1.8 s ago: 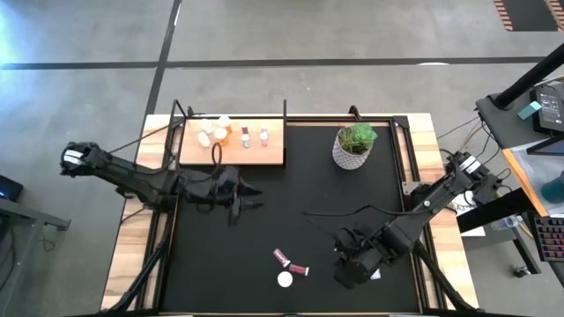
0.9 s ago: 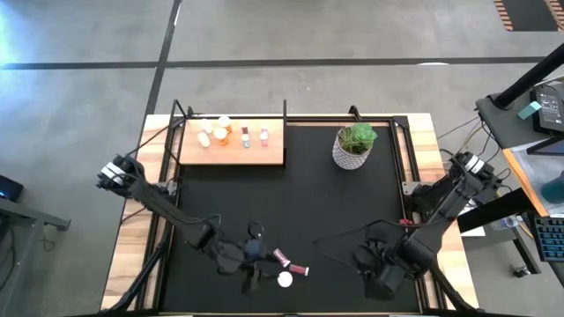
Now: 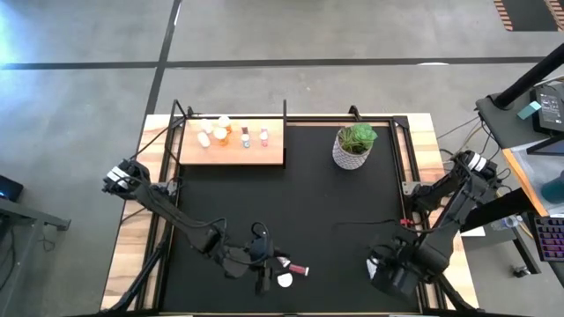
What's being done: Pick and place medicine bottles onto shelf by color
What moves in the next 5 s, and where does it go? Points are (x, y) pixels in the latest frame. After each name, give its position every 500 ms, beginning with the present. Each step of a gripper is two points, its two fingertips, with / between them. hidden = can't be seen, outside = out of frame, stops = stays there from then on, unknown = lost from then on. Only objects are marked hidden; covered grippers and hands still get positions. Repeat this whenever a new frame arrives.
white medicine bottle: (374, 269) (374, 269) hidden (374, 270) (375, 272) (365, 259) (329, 205) (301, 167) (286, 158) (281, 155) (283, 154)
left gripper: (290, 256)/(290, 271) (287, 254)/(285, 270) (282, 251)/(278, 269) (279, 249)/(276, 268) (278, 248)/(275, 267) (276, 241)/(274, 260) (277, 209)/(279, 227) (281, 176)/(288, 191) (281, 161)/(290, 174) (277, 153)/(286, 165) (278, 153)/(286, 165)
right gripper: (371, 258)/(374, 278) (370, 260)/(366, 278) (367, 261)/(364, 277) (365, 262)/(363, 275) (364, 264)/(364, 275) (357, 252)/(357, 262) (330, 199)/(329, 207) (305, 160)/(303, 168) (289, 150)/(288, 158) (284, 146)/(284, 155) (285, 145)/(285, 153)

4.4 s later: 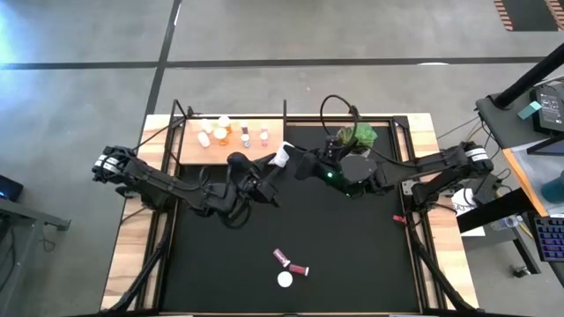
white medicine bottle: (281, 155) (282, 154) (286, 151) (290, 143) (294, 131) (297, 122) (297, 120) (294, 119) stops
left gripper: (277, 153)/(286, 165) (278, 153)/(286, 165) (280, 153)/(287, 164) (278, 148)/(287, 159) (276, 139)/(285, 150) (275, 134)/(284, 143) (280, 137)/(286, 147) (280, 131)/(290, 146) (281, 124)/(292, 137) (282, 119)/(293, 131) (283, 119)/(293, 131)
right gripper: (284, 146)/(284, 155) (285, 145)/(284, 154) (285, 142)/(286, 151) (288, 133)/(289, 142) (293, 121)/(293, 130) (297, 111)/(297, 120) (298, 110)/(298, 118) (295, 108)/(295, 116) (292, 109)/(292, 117) stops

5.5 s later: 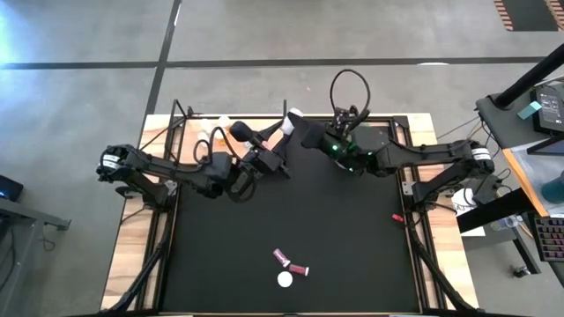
white medicine bottle: (291, 122) (290, 150) (290, 179) hidden hidden hidden hidden hidden (205, 153) stops
left gripper: (284, 120)/(293, 131) (286, 149)/(292, 158) (289, 179)/(292, 185) (235, 169)/(239, 173) (212, 159)/(217, 160) (204, 155)/(213, 155) (201, 154)/(211, 154) (201, 155)/(211, 155) (200, 155)/(211, 155) (198, 156)/(212, 156) (195, 155)/(214, 154)
right gripper: (287, 113)/(298, 117) (316, 123)/(322, 132) (345, 134)/(346, 147) (336, 146)/(335, 159) (334, 140)/(332, 152) (343, 125)/(341, 137) (350, 121)/(349, 133) (342, 132)/(340, 144) (333, 144)/(329, 156) stops

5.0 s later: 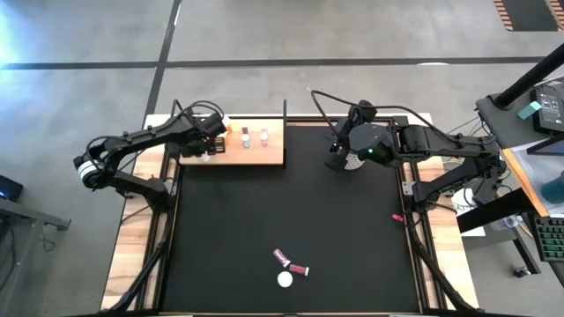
left gripper: (195, 155)/(214, 154) (192, 151)/(213, 149) (199, 139)/(219, 139) (264, 152)/(272, 158) (280, 184)/(280, 197) (275, 201)/(273, 215) (268, 212)/(265, 227) (262, 224)/(256, 239) stops
right gripper: (332, 144)/(329, 156) (332, 144)/(329, 156) (330, 145)/(327, 158) (327, 148)/(323, 160) (318, 155)/(312, 169) (318, 187)/(312, 202) (319, 226)/(315, 241) (321, 264)/(317, 279) (313, 265)/(310, 279) (306, 265)/(303, 279) (305, 267)/(303, 277)

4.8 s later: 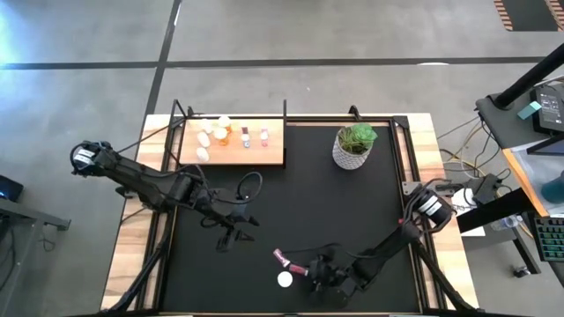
pink bottle with white cap: (299, 269) (299, 269) (307, 252) (304, 225) (298, 212) (295, 210) (294, 210) (293, 209) (290, 204) stops
left gripper: (260, 225)/(255, 240) (260, 225)/(255, 240) (267, 217)/(263, 233) (276, 209)/(271, 227) (290, 201)/(286, 220) (297, 199)/(294, 217) (297, 204)/(295, 214) (296, 206)/(295, 214) (295, 203)/(296, 212) stops
right gripper: (305, 267)/(302, 277) (305, 268)/(303, 276) (315, 250)/(312, 258) (311, 224)/(308, 232) (303, 210)/(300, 217) (299, 208)/(295, 215) (298, 207)/(294, 215) (301, 199)/(296, 214) (312, 201)/(306, 219) (305, 201)/(299, 218) (294, 200)/(288, 215)

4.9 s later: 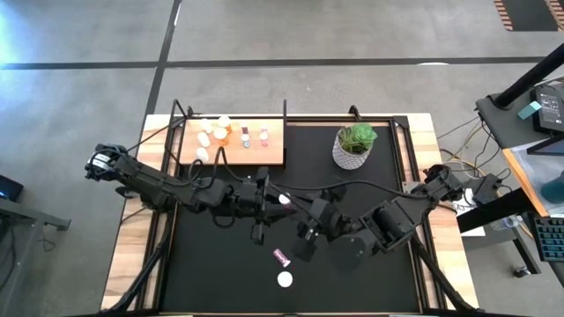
pink bottle with white cap: (285, 203) (286, 203) (288, 202) (293, 205) (304, 218) (304, 228) (295, 226) (289, 227) stops
left gripper: (293, 203)/(293, 211) (292, 203)/(292, 211) (292, 201)/(292, 212) (295, 200)/(293, 219) (293, 211)/(290, 229) (289, 220)/(284, 238) (290, 225)/(283, 242) (291, 221)/(285, 238) stops
right gripper: (295, 199)/(288, 216) (292, 202)/(285, 212) (292, 202)/(287, 210) (298, 204)/(292, 212) (308, 216)/(304, 225) (306, 224)/(306, 232) (295, 221)/(298, 229) (289, 222)/(293, 230) (287, 223)/(291, 230) (285, 224)/(289, 231) (290, 223)/(292, 234)

